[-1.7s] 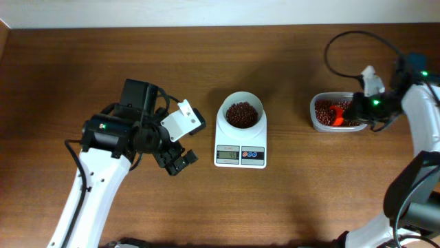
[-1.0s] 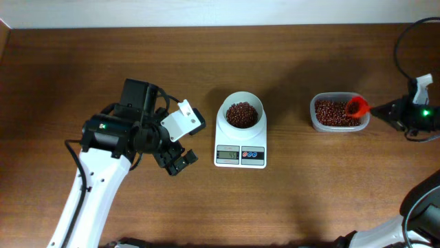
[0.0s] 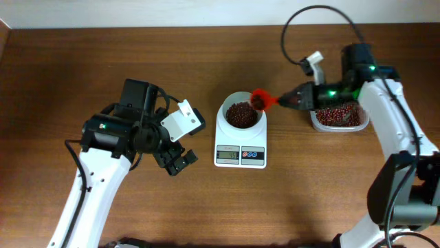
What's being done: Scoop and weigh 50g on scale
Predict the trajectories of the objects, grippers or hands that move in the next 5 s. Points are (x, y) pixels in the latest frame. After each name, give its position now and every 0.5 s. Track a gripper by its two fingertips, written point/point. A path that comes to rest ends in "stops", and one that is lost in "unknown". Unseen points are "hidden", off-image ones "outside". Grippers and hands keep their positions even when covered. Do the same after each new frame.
red measuring scoop: (273, 101) (268, 102) (265, 102) (264, 100) (264, 99) (264, 99) (265, 100) (265, 100) (276, 95) (317, 104) (347, 114)
robot's right gripper: (279, 101)/(279, 101) (269, 103)/(269, 103) (270, 100)/(270, 100) (269, 99)/(269, 99) (267, 99)/(267, 99) (269, 100)/(269, 100) (268, 100)/(268, 100) (268, 100)/(268, 100) (275, 97)/(275, 97) (332, 103)/(332, 103) (347, 114)/(347, 114)

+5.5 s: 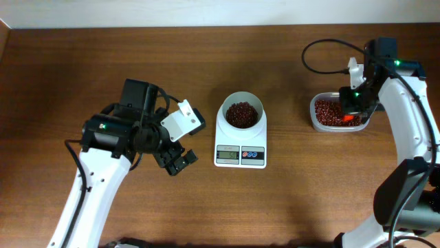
red measuring scoop: (352, 110) (368, 95) hidden (400, 165) (331, 165) (326, 169) (326, 163) (334, 169) (341, 167) (342, 162) (342, 161)
robot's right gripper: (350, 109)/(350, 109) (364, 98)/(365, 98) (399, 90)/(399, 90) (395, 168)/(395, 168) (328, 167)/(329, 167) (317, 171)/(319, 173) (318, 174)/(323, 179) (338, 162)/(344, 168) (339, 161)/(345, 168) (334, 169)/(341, 176) (332, 166)/(341, 174)

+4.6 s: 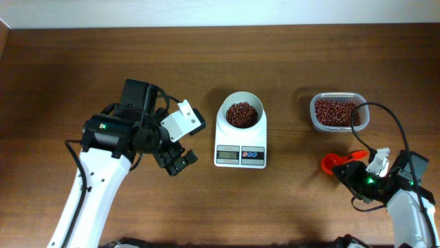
robot's right gripper: (334, 169)/(341, 177) (329, 164)/(337, 171) (322, 152)/(331, 158) (317, 139)/(335, 153) (350, 93)/(378, 97) (348, 96)/(375, 101) (338, 110)/(368, 108) (311, 117)/(349, 97) (307, 140)/(347, 122) (314, 149)/(357, 133) (319, 146)/(362, 136)

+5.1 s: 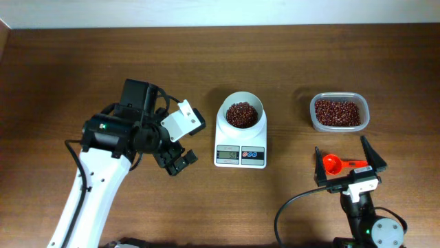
robot's left gripper: (177, 129)/(196, 160) (177, 129)/(196, 160) (177, 129)/(196, 160) (177, 129)/(196, 160) (177, 129)/(196, 160) (177, 129)/(196, 160) (177, 129)/(196, 160) (177, 129)/(196, 160) (177, 129)/(196, 160) (177, 133)/(196, 164) (177, 139)/(195, 169)
robot's right gripper: (318, 146)/(361, 137) (316, 147)/(356, 139) (312, 152)/(350, 143) (317, 150)/(355, 147) (315, 151)/(352, 147) (314, 151)/(351, 146) stops

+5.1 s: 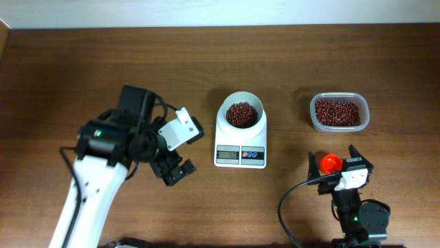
robot's left gripper: (176, 139)/(195, 170) (167, 129)/(196, 161) (136, 149)/(176, 168) (130, 146)/(170, 157) (128, 149)/(167, 156) (137, 143)/(173, 151) (137, 144)/(173, 150) (142, 149)/(177, 155) stops

